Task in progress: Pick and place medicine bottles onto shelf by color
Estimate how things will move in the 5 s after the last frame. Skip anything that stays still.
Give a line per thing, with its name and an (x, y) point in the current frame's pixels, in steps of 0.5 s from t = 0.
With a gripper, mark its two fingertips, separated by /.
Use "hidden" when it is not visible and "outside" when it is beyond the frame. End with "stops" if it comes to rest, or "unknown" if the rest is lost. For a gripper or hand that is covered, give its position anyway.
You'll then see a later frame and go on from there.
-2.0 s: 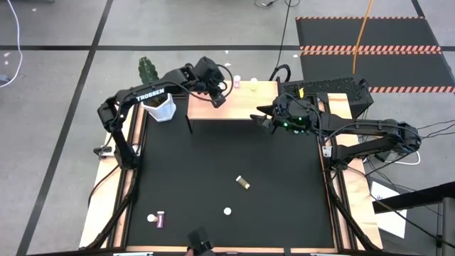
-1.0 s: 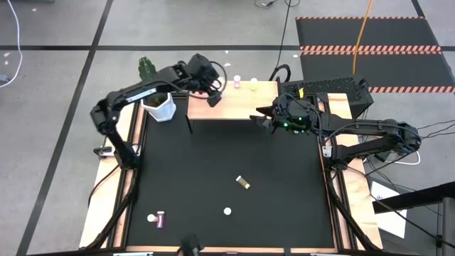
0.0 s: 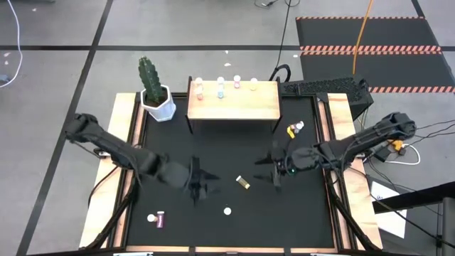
pink bottle with white cap: (227, 211) (227, 211) (227, 211) (227, 211) (227, 209) (229, 204) (236, 191) (242, 177) (242, 177) (241, 178) (242, 170)
left gripper: (218, 191)/(220, 178) (217, 200)/(220, 186) (215, 207)/(218, 192) (211, 206)/(214, 192) (211, 205)/(214, 191) (213, 200)/(216, 185) (222, 188)/(224, 174) (232, 177)/(232, 162) (237, 179)/(237, 166) (242, 182)/(243, 170) (245, 175)/(245, 164)
right gripper: (253, 176)/(255, 163) (248, 199)/(248, 185) (242, 217)/(240, 203) (231, 218)/(229, 205) (228, 214)/(226, 205) (229, 209)/(229, 202) (235, 196)/(235, 189) (241, 183)/(241, 176) (240, 184)/(240, 177) (239, 184)/(240, 177) (243, 179)/(245, 172)

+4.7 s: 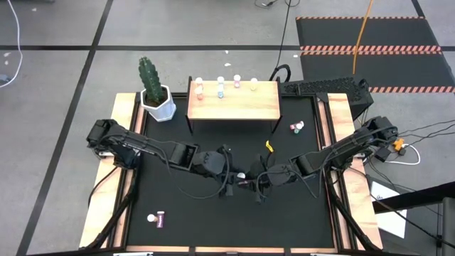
pink bottle with white cap: (241, 178) (243, 165) (244, 152) (246, 139) (235, 98) (237, 89) stops
left gripper: (245, 183)/(245, 171) (245, 169)/(246, 159) (245, 155)/(246, 147) (245, 142)/(246, 135) (237, 102)/(241, 96) (236, 91)/(241, 85) stops
right gripper: (238, 184)/(240, 177) (246, 176)/(249, 168) (254, 169)/(258, 159) (262, 161)/(267, 149) (269, 150)/(274, 140) (268, 139)/(273, 131) (267, 135)/(274, 128) stops

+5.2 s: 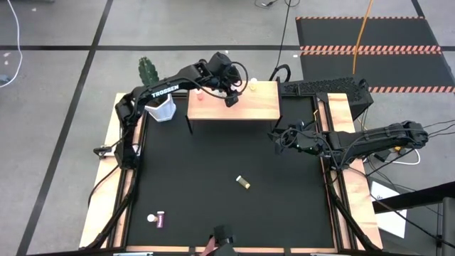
yellow bottle with white cap: (243, 182) (243, 182) (243, 182) (243, 182) (242, 183) (243, 179) (249, 169) (265, 149) (270, 137) (271, 132) (271, 130)
left gripper: (234, 91)/(242, 82) (229, 90)/(229, 80) (213, 120)/(212, 109) (202, 147)/(205, 135) (200, 159)/(203, 148) (209, 166)/(213, 155) (234, 162)/(238, 150) (253, 147)/(252, 129) (265, 141)/(264, 122) (270, 138)/(271, 120) (273, 135)/(274, 120)
right gripper: (267, 134)/(273, 129) (261, 149)/(265, 141) (253, 172)/(256, 163) (248, 183)/(251, 174) (245, 186)/(247, 178) (244, 184)/(246, 177) (250, 174)/(253, 167) (266, 156)/(270, 149) (269, 144)/(273, 138) (269, 140)/(274, 133) (270, 137)/(274, 131)

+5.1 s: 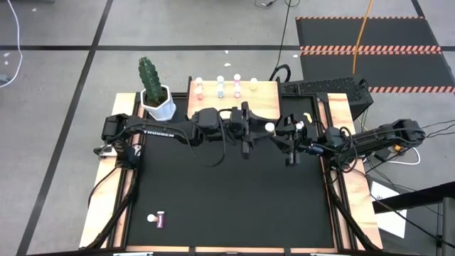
yellow bottle with white cap: (271, 130) (267, 129) (262, 131) (259, 132) (261, 131) (262, 129) (263, 128) (263, 124) (254, 106) (250, 88) (253, 87)
left gripper: (272, 135)/(274, 120) (268, 130)/(271, 120) (259, 132)/(262, 121) (254, 134)/(258, 123) (256, 132)/(260, 122) (259, 131)/(263, 119) (260, 129)/(264, 120) (260, 123)/(263, 117) (257, 105)/(256, 98) (252, 88)/(254, 82) (251, 88)/(256, 82)
right gripper: (269, 137)/(274, 131) (266, 135)/(271, 129) (261, 137)/(267, 130) (259, 138)/(264, 132) (261, 137)/(266, 130) (262, 135)/(268, 129) (262, 135)/(268, 128) (262, 131)/(267, 123) (261, 134)/(265, 125) (260, 141)/(264, 132) (260, 142)/(264, 134)

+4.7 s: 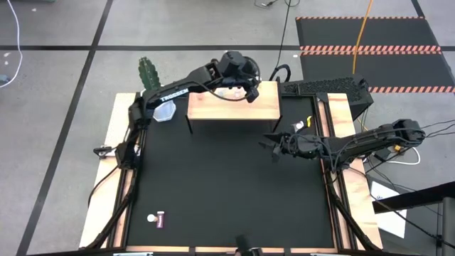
right gripper: (259, 143)/(263, 135) (260, 141)/(265, 133) (261, 139)/(267, 132) (261, 139)/(267, 131) (261, 137)/(267, 129) (262, 135)/(268, 128) (262, 133)/(269, 126) stops

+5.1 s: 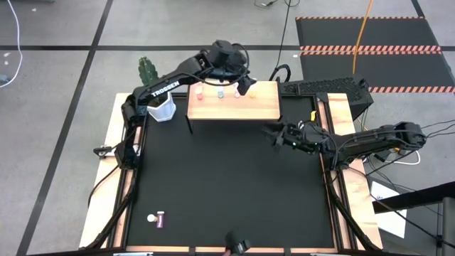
left gripper: (242, 82)/(250, 73) (232, 84)/(239, 75) (225, 126)/(232, 117) (195, 154)/(202, 144) (165, 182)/(173, 172) (145, 191)/(153, 182) (147, 191)/(156, 182) (164, 197)/(172, 187) (183, 183)/(188, 172) (172, 193)/(179, 183) (161, 203)/(170, 194)
right gripper: (262, 129)/(265, 124) (261, 129)/(262, 127) (258, 147)/(259, 145) (253, 156)/(253, 154) (248, 166)/(248, 163) (237, 172)/(238, 169) (235, 176)/(237, 174) (271, 153)/(272, 150) (293, 139)/(294, 134) (297, 140)/(300, 133) (301, 141)/(306, 132)

